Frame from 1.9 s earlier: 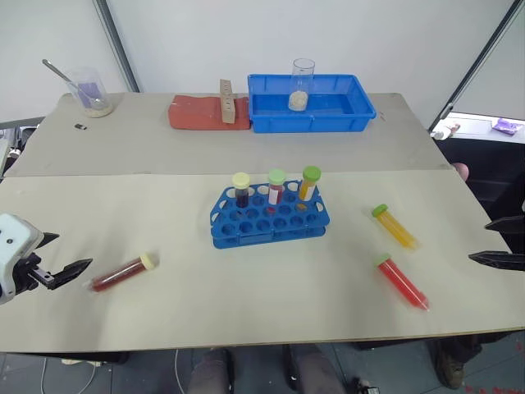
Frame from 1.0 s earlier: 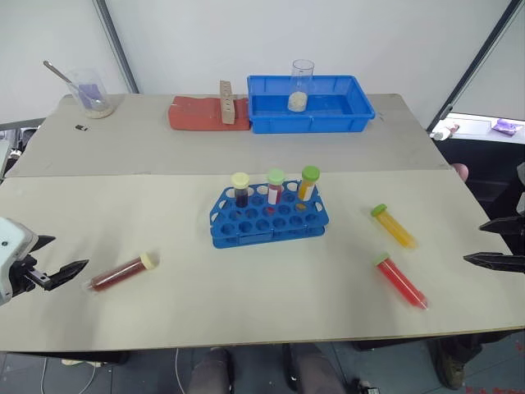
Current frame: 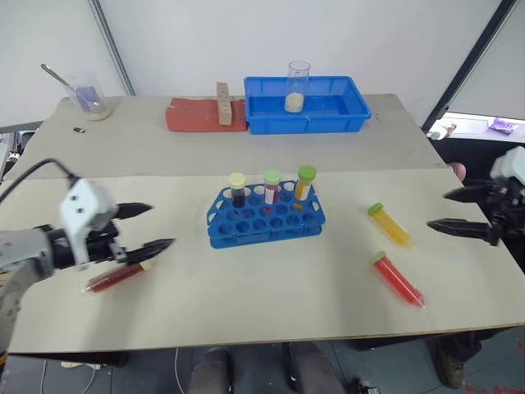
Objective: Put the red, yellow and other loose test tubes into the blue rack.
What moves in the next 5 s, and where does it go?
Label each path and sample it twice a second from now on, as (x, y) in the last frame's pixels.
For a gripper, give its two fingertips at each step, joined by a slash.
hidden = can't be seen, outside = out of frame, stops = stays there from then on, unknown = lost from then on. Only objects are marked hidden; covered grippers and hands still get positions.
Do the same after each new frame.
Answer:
yellow test tube with green cap: (390, 225) (391, 221) (392, 218) (398, 204) (359, 199) (320, 195) (314, 197) (319, 200) (320, 207) (321, 210) (324, 211)
left gripper: (153, 207)/(176, 240) (192, 213)/(209, 251) (231, 220)/(242, 262) (255, 223)/(261, 265) (251, 220)/(258, 262) (246, 216)/(256, 258) (248, 213)/(259, 254) (253, 210)/(265, 248) (254, 233)/(260, 276) (260, 253)/(262, 302) (272, 259)/(272, 309)
right gripper: (443, 196)/(426, 223) (425, 200)/(410, 222) (407, 204)/(394, 221) (398, 195)/(386, 209) (359, 190)/(346, 202) (321, 186)/(307, 195) (317, 188)/(302, 195) (326, 193)/(307, 198) (367, 221)/(342, 238) (399, 251)/(379, 270) (394, 254)/(380, 282)

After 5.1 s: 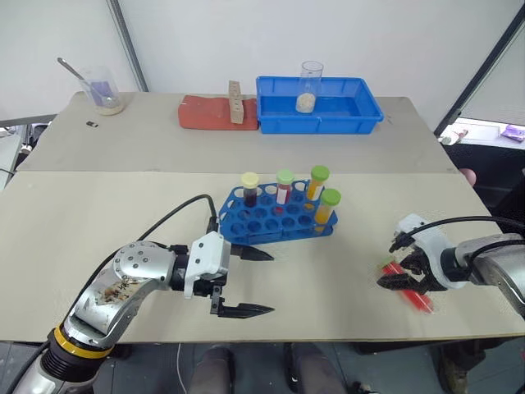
red test tube with light green cap: (408, 285) (396, 281) (290, 204) (286, 204) (284, 206) (283, 213) (286, 217) (290, 216) (288, 216) (293, 215) (293, 215)
dark brown test tube with cream cap: hidden hidden hidden hidden (125, 270) (121, 272) (123, 270) (128, 267) (127, 264) (231, 199) (263, 205)
left gripper: (275, 259)/(275, 309) (275, 255)/(276, 305) (235, 222)/(247, 262) (237, 218)/(247, 257) (241, 213)/(251, 251) (188, 214)/(199, 252) (127, 240)/(133, 277) (135, 245)/(139, 274) (142, 252)/(145, 268) (240, 187)/(245, 199) (272, 189)/(279, 199)
right gripper: (390, 251)/(377, 282) (383, 263)/(373, 278) (294, 192)/(276, 204) (291, 191)/(272, 198) (292, 196)/(273, 199) (293, 221)/(278, 240) (274, 248)/(271, 283) (271, 255)/(270, 291) (277, 255)/(276, 291) (317, 250)/(313, 284) (322, 244)/(313, 275)

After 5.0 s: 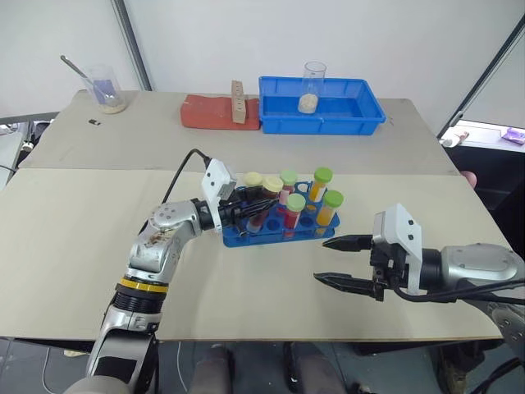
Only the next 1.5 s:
dark brown test tube with cream cap: (263, 205) (266, 203) (256, 211) (256, 216)
left gripper: (272, 189)/(279, 199) (272, 185)/(281, 195) (255, 194)/(273, 208) (209, 203)/(229, 232)
right gripper: (322, 244)/(313, 275) (329, 234)/(317, 263) (338, 217)/(322, 243) (362, 207)/(349, 236)

